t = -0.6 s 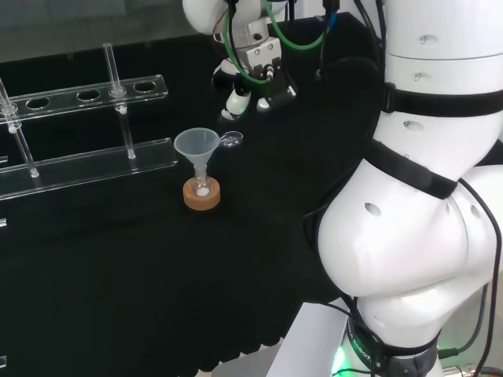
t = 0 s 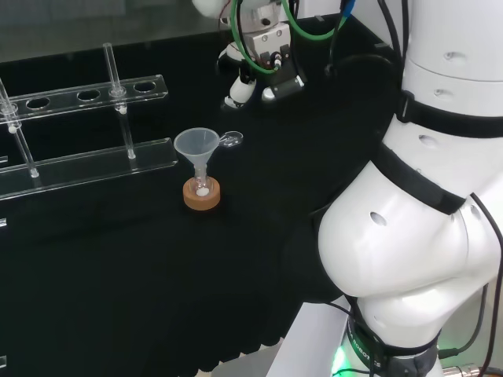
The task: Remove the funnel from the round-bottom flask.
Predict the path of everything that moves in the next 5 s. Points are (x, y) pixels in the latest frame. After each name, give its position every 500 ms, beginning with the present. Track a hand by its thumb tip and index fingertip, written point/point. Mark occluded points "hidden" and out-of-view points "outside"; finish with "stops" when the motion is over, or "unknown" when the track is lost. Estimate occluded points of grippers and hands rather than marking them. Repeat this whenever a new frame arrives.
robot hand: (226, 108)/(259, 105) (220, 115)/(257, 112) (214, 122)/(255, 120) (204, 135)/(246, 129) (192, 148)/(231, 139) (183, 155)/(219, 145) (184, 159)/(218, 149) (184, 165)/(218, 156) (185, 165)/(219, 156) (187, 170)/(218, 160) (191, 171)/(215, 162)

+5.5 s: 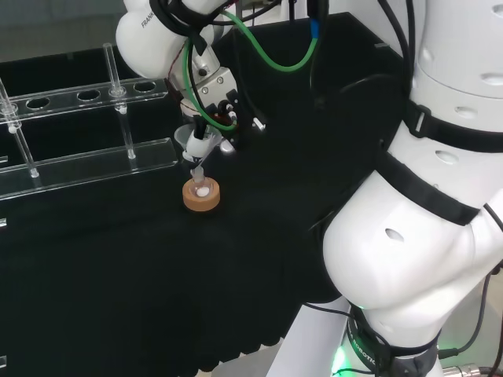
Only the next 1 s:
translucent plastic funnel: (197, 145) (193, 138) (188, 128)
robot hand: (190, 164)/(206, 158) (186, 159)/(201, 153) (182, 151)/(196, 145)

